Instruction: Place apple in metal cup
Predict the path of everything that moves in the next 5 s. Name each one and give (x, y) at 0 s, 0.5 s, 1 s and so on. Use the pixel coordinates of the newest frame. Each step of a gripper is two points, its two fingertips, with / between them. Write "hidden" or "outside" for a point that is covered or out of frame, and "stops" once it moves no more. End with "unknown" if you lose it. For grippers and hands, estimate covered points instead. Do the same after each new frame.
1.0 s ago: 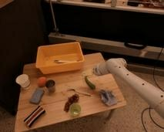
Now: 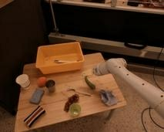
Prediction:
robot's right gripper: (94, 72)/(82, 75) (94, 72)/(82, 75) (93, 72)/(81, 75) (93, 72)/(81, 75) (90, 70)/(78, 75) (71, 65)/(59, 77) (53, 61)/(43, 76) (47, 62)/(38, 76) (47, 63)/(38, 77) (40, 67)/(31, 81) (44, 70)/(36, 84)

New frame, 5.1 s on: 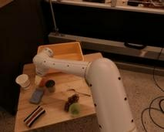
red-orange apple: (42, 82) (42, 82) (42, 82) (42, 81) (44, 77) (50, 72) (45, 76) (47, 80) (48, 82) (48, 83) (47, 83)
robot's right gripper: (45, 71)/(37, 85) (45, 73)/(37, 87) (43, 75)/(36, 87) (41, 80)/(38, 85) (41, 78)/(41, 79) (47, 74)/(47, 75) (42, 77)/(42, 78) (43, 81)/(42, 82) (45, 80)/(42, 86) (48, 77)/(40, 91) (49, 77)/(41, 91)

